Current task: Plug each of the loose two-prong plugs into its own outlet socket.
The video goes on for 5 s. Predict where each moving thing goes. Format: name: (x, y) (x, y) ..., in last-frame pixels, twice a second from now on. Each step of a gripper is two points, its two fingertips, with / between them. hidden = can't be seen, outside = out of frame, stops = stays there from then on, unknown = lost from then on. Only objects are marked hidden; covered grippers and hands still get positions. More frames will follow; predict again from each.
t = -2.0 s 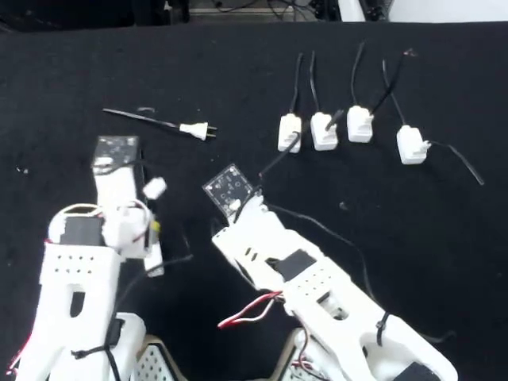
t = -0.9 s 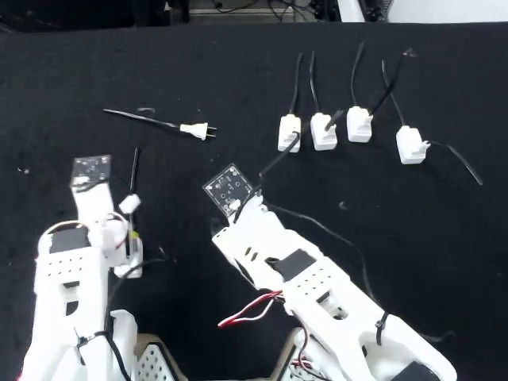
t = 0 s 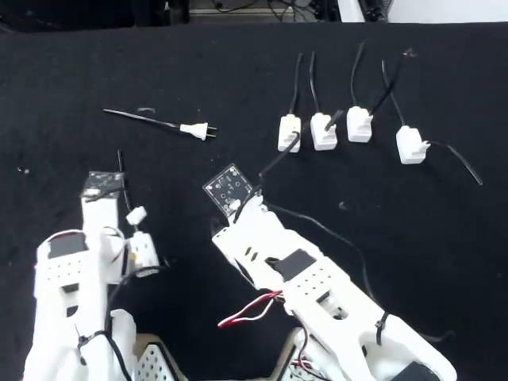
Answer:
white outlet socket with black cord: (144, 253) (178, 237) (175, 242) (175, 242) (173, 248) (171, 258) (170, 262) hidden hidden hidden (170, 262)
left gripper: (116, 246)/(125, 245) (155, 237)/(164, 237) (111, 206)/(126, 207) (109, 212)/(127, 212) (107, 221)/(122, 221) (103, 233)/(113, 232) (98, 238)/(110, 237) (93, 233)/(107, 230) (91, 231)/(106, 227) stops
right gripper: (214, 220)/(229, 209) (214, 220)/(229, 209) (214, 220)/(229, 209) (214, 220)/(229, 209) (211, 226)/(226, 214) (207, 235)/(223, 222) (197, 256)/(211, 239) (174, 275)/(187, 255) (167, 280)/(179, 259) (171, 274)/(183, 254) (174, 269)/(187, 249)

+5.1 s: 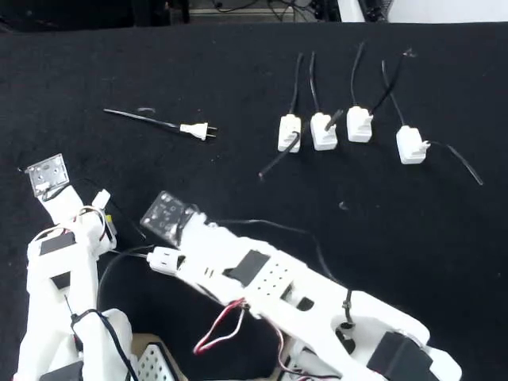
white outlet socket with black cord: (170, 262) hidden (174, 245) (177, 241) (180, 241) (186, 242) stops
left gripper: (88, 232)/(104, 227) (88, 232)/(104, 227) (88, 232)/(104, 227) (89, 233)/(105, 229) (126, 249)/(141, 249) (143, 246)/(158, 247) (110, 235)/(126, 233) (84, 241)/(99, 235) (75, 216)/(91, 209) (80, 157)/(98, 150) (101, 125)/(117, 120)
right gripper: (175, 268)/(188, 248) (168, 282)/(179, 257) (171, 260)/(183, 240) (181, 255)/(193, 235) (217, 205)/(235, 194) (226, 193)/(246, 184) (226, 190)/(244, 179) (218, 167)/(236, 155) (219, 192)/(237, 178) (223, 220)/(240, 206) (223, 220)/(240, 205)

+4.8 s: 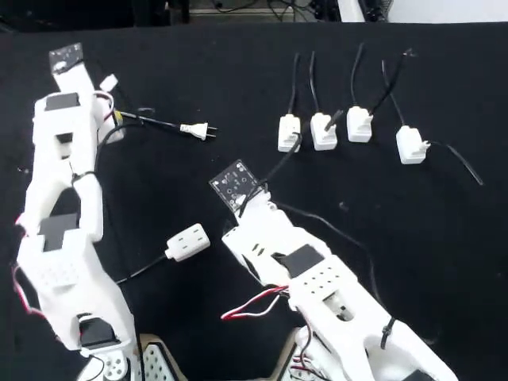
white two-prong plug with black cord: (193, 130) (192, 131) (191, 131) (172, 167) (136, 181) (135, 210) (129, 224) (124, 238) (118, 252) hidden hidden
left gripper: (98, 127)/(116, 121) (106, 123)/(118, 119) (113, 119)/(120, 116) (99, 128)/(106, 125) (52, 163)/(60, 160) (34, 220)/(41, 217) (63, 230)/(71, 227) (92, 241)/(101, 237) (121, 252)/(130, 247) (122, 245)/(131, 242) (123, 239)/(132, 238)
right gripper: (223, 220)/(240, 206) (223, 219)/(239, 205) (222, 219)/(239, 205) (222, 219)/(239, 205) (222, 219)/(239, 205) (222, 219)/(239, 205) (222, 219)/(239, 205) (222, 219)/(239, 205) (222, 219)/(239, 205) (229, 215)/(247, 201) (237, 210)/(254, 197)

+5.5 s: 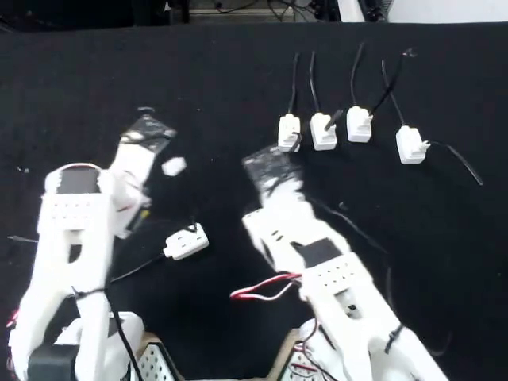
left gripper: (124, 233)/(133, 233) (201, 222)/(210, 226) (229, 217)/(244, 225) (168, 233)/(185, 236) (131, 241)/(150, 242) stops
right gripper: (244, 206)/(262, 194) (279, 183)/(303, 179) (283, 181)/(310, 175) (258, 199)/(283, 188) (236, 208)/(259, 195) (225, 213)/(243, 196) (220, 224)/(231, 202) (219, 220)/(226, 204) (223, 218)/(228, 209) (241, 229)/(247, 221) (264, 239)/(270, 231)

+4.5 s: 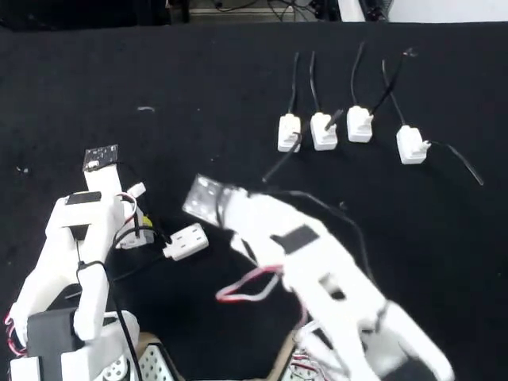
white two-prong plug with black cord: hidden hidden (295, 252) (311, 255) (319, 262) (305, 294) (286, 303) (275, 305) (269, 301) hidden hidden
right gripper: (240, 229)/(245, 220) (262, 239)/(269, 230) (285, 249)/(292, 241) (308, 257)/(315, 250) (320, 263)/(328, 256) (314, 270)/(325, 257) (286, 296)/(295, 280) (273, 307)/(278, 296) (267, 303)/(272, 293) (271, 259)/(278, 252) (265, 231)/(274, 225)

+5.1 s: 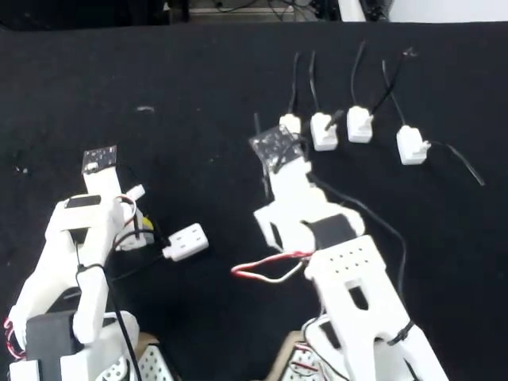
white two-prong plug with black cord: hidden (249, 249) (246, 250) (243, 253) (235, 264) (232, 262) (231, 262) (232, 263) (243, 261) (263, 258) (285, 256)
white socket with inserted plug: (290, 133) (290, 133) (290, 133) (290, 133) (290, 133) (290, 133) (290, 133) (290, 133) (290, 133) (294, 134) (301, 134)
left gripper: (133, 242)/(152, 241) (133, 242)/(152, 241) (133, 242)/(152, 241) (130, 242)/(150, 241) (121, 242)/(141, 240) (115, 243)/(134, 239) stops
right gripper: (262, 226)/(271, 221) (252, 245)/(262, 238) (254, 248)/(266, 239) (246, 257)/(257, 246) (231, 264)/(244, 252) (223, 256)/(236, 244) (221, 255)/(235, 243) (224, 255)/(234, 247) (233, 252)/(242, 245) (254, 249)/(264, 243) (280, 246)/(290, 243)

